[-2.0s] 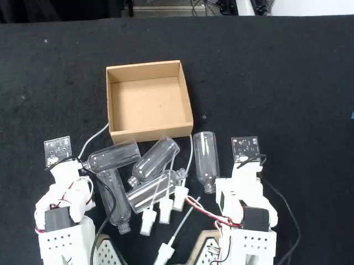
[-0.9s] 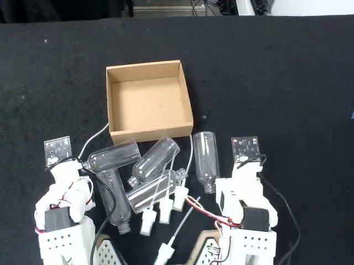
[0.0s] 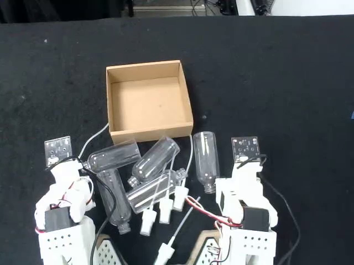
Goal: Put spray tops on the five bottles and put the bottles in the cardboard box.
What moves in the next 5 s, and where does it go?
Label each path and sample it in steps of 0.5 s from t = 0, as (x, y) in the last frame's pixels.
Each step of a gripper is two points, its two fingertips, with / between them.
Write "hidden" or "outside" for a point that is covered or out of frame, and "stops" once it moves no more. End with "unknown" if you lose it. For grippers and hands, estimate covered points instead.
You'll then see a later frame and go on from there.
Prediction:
clear plastic bottle: (114, 200) (114, 200) (114, 200) (114, 200) (114, 200) (114, 200) (114, 200) (112, 202) (108, 205) (103, 194) (72, 169)
left gripper: (72, 185)/(77, 184) (72, 185)/(77, 184) (54, 181)/(63, 178) (52, 166)/(73, 161) (41, 155)/(73, 146) (74, 171)/(109, 168) (84, 170)/(119, 170) (88, 176)/(123, 178) (93, 185)/(127, 189) (92, 174)/(121, 177) (56, 157)/(82, 151)
right gripper: (237, 182)/(242, 182) (237, 182)/(242, 182) (237, 182)/(242, 182) (230, 170)/(239, 169) (237, 150)/(247, 149) (235, 140)/(246, 140) (230, 147)/(241, 146) (229, 149)/(240, 148) stops

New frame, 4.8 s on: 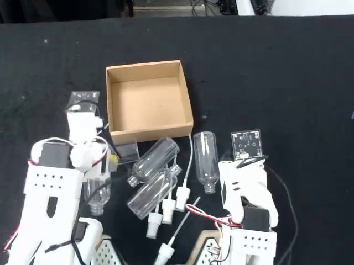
clear plastic bottle: (98, 178) (32, 155) (19, 170) (8, 184) (9, 190) (4, 191) (1, 188) (1, 189) (1, 192) (2, 194) (4, 194)
left gripper: (87, 158)/(117, 162) (10, 155)/(30, 133) (4, 166)/(30, 143) (0, 180)/(30, 159) (1, 200)/(20, 190) (0, 198)/(11, 191) (0, 192)/(5, 192) (0, 189)/(5, 193) (0, 188)/(6, 195) (0, 186)/(9, 195) (0, 182)/(14, 190)

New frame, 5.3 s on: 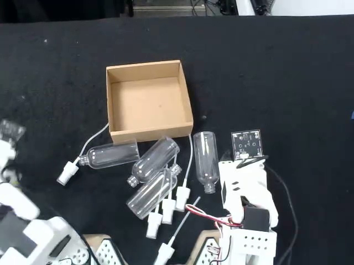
clear plastic bottle: (4, 194) (17, 191) (20, 194) (22, 194) (24, 195) (19, 195) (10, 190) (17, 181) (41, 165) (40, 174) (38, 179)
left gripper: (0, 179)/(18, 187) (15, 174)/(44, 169) (11, 185)/(38, 183) (13, 185)/(41, 181) (15, 188)/(43, 183) (9, 188)/(36, 183) (1, 180)/(26, 172) (6, 168)/(34, 154) (24, 157)/(48, 140) (20, 165)/(42, 148) (16, 169)/(37, 153)
right gripper: (228, 151)/(239, 149) (228, 151)/(239, 149) (228, 151)/(239, 149) (228, 151)/(239, 149) (228, 151)/(239, 149) (228, 151)/(239, 149) (231, 149)/(243, 148) (239, 145)/(254, 142) (240, 148)/(262, 136) (218, 175)/(229, 158) (203, 209)/(200, 191)

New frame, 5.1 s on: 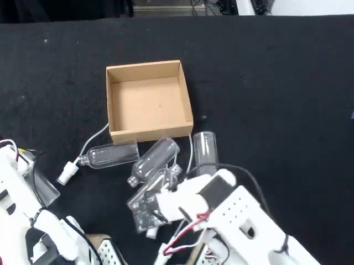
white spray top with tube: (174, 237) (174, 237) (174, 237) (172, 233) (176, 231) (179, 230) (179, 231) stops
right gripper: (200, 215)/(195, 198) (202, 213)/(194, 200) (201, 213)/(194, 201) (199, 211)/(195, 202) (202, 208)/(199, 198) (204, 208)/(201, 196) (204, 217)/(197, 204) (204, 219)/(198, 207) (205, 220)/(199, 209) (205, 221)/(199, 211) (205, 223)/(200, 213)

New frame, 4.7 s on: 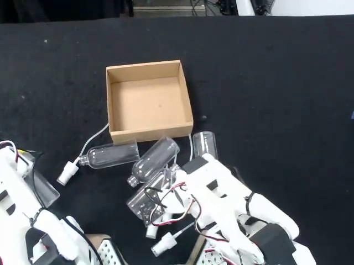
clear plastic bottle: (206, 161) (206, 161) (206, 161) (206, 161) (210, 161) (213, 160) stops
white spray top with tube: (180, 232) (181, 233) (181, 232) (190, 218) (217, 175) (209, 182) stops
white spray top with tube: (158, 208) (158, 208) (158, 208) (160, 209) (165, 209) stops
white spray top with tube: (170, 194) (170, 194) (170, 194) (175, 189) (180, 183) stops
white spray top with tube: (185, 181) (185, 181) (185, 181) (190, 182) (199, 181) stops
right gripper: (206, 222)/(199, 212) (205, 223)/(200, 214) (203, 222)/(199, 216) (209, 205)/(208, 201) (243, 172)/(244, 167) (267, 173)/(270, 167) (202, 185)/(206, 174) (199, 187)/(207, 174) (197, 186)/(205, 173) stops

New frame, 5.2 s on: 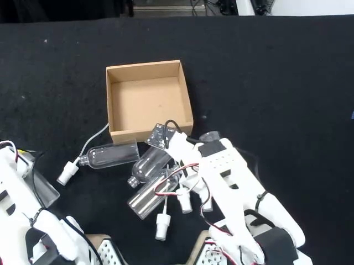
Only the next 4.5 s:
clear plastic bottle: (37, 180) (37, 180) (43, 155) (48, 130) (61, 100) (103, 59) (146, 68) (160, 84) (174, 99) (182, 116)
white spray top with tube: (207, 182) (207, 184) (214, 139) (222, 95) (231, 54) (244, 30) (246, 28) (256, 27) (266, 26) (272, 26)
white spray top with tube: (165, 209) (165, 209) (167, 209) (170, 210) (172, 210) stops
left gripper: (15, 170)/(35, 153) (15, 170)/(35, 153) (21, 141)/(44, 128) (27, 112)/(53, 102) (41, 78)/(70, 72) (91, 36)/(124, 36) (136, 44)/(168, 49) (152, 61)/(182, 69) (168, 78)/(197, 90) (176, 96)/(204, 110)
right gripper: (195, 185)/(201, 174) (195, 186)/(201, 176) (203, 138)/(216, 130) (211, 89)/(231, 84) (219, 44)/(247, 40) (230, 15)/(262, 12) (234, 14)/(266, 10) (247, 10)/(279, 9) (261, 6)/(293, 7) (267, 6)/(299, 9)

